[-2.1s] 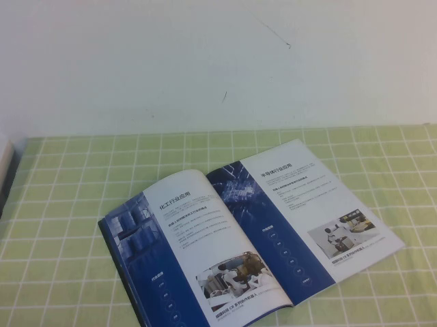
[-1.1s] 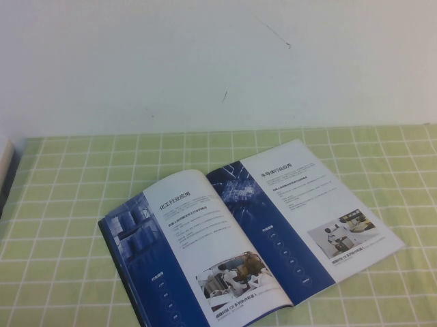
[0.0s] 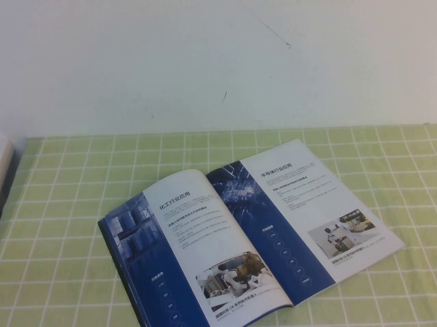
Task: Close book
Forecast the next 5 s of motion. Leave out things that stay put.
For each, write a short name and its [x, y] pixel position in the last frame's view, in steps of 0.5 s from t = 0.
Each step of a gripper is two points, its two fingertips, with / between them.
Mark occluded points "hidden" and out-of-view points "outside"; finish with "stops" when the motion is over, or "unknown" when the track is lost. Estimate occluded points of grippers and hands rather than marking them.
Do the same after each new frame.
left gripper: outside outside [51, 248]/[57, 284] [103, 270]/[96, 297] [113, 306]/[109, 319] [110, 301]/[107, 315] [102, 272]/[101, 287] [110, 258]/[108, 274] [133, 261]/[129, 276] [153, 267]/[148, 278] [175, 258]/[170, 268]
right gripper: outside outside outside [345, 230]/[356, 239] [343, 238]/[359, 250] [323, 249]/[339, 266] [314, 221]/[322, 229] [337, 218]/[354, 228] [337, 228]/[359, 240] [336, 229]/[357, 245] [333, 229]/[353, 248]

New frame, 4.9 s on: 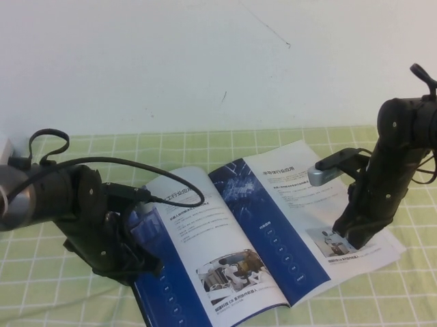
dark blue book: [249, 237] [249, 234] [249, 232] [248, 233] [247, 235] [247, 236] [246, 236] [246, 237] [247, 237] [288, 218] [305, 209]
left gripper: [163, 265]/[158, 275] [224, 229]/[220, 239] [264, 198]/[260, 208] [273, 174]/[267, 185] [282, 150]/[275, 161] [245, 175]/[238, 186] [196, 212]/[191, 224] [148, 249]/[143, 261] [151, 262]/[146, 273] [195, 210]/[194, 223] [246, 177]/[246, 190]
right gripper: [335, 230]/[355, 247] [328, 229]/[345, 250] [326, 215]/[339, 236] [329, 181]/[340, 197] [332, 148]/[341, 158] [328, 159]/[338, 171] [322, 181]/[335, 196] [317, 203]/[331, 222] [315, 207]/[330, 228] [300, 202]/[310, 231] [329, 144]/[334, 168]

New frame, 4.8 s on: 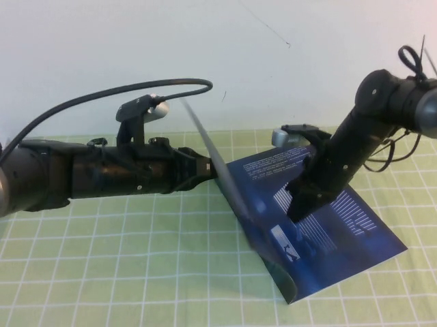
dark blue book: [302, 213] [309, 203] [309, 210] [309, 214] stops
left gripper: [217, 162]/[217, 175] [290, 199]/[289, 211] [204, 166]/[203, 186] [123, 164]/[121, 203] [75, 226]/[72, 266] [66, 284]/[68, 295] [42, 296]/[43, 306] [2, 298]/[3, 309] outside outside outside
right gripper: [287, 189]/[292, 220] [391, 78]/[397, 89] outside outside outside outside outside outside outside outside outside

